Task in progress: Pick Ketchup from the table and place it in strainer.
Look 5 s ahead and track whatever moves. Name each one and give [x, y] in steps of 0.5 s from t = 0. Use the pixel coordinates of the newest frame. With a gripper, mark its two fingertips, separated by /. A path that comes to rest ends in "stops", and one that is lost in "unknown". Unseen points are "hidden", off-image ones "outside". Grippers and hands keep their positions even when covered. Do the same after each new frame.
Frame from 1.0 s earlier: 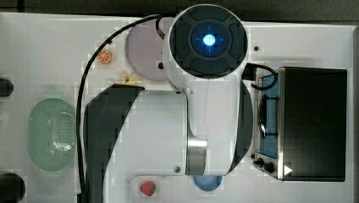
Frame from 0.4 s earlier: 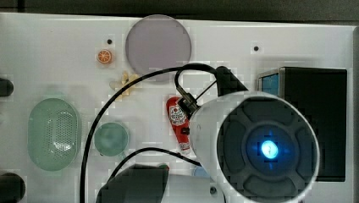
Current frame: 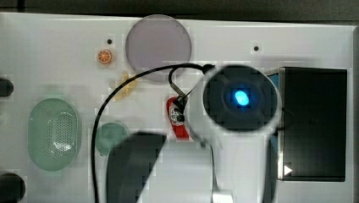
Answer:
red ketchup bottle: [179, 122] [179, 122] hidden hidden hidden hidden [179, 111] [129, 114] [75, 116] [64, 127] [62, 133]
gripper: [214, 139]/[185, 113] [202, 128]/[175, 119] [196, 119]/[169, 118] [193, 114]/[168, 115] [191, 125]/[169, 128] [187, 125]/[171, 127] [191, 117]/[173, 119] [154, 101]/[130, 104] [84, 125]/[61, 128] [57, 135]/[35, 134] [73, 135]/[47, 131]

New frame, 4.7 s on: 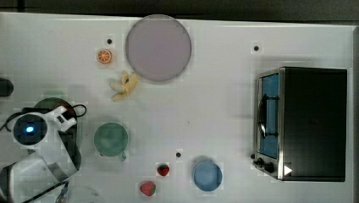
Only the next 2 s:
gripper: [68, 137]/[42, 135] [70, 132]/[43, 126] [64, 140]/[29, 129] [111, 120]/[76, 98] [213, 116]/[190, 83]

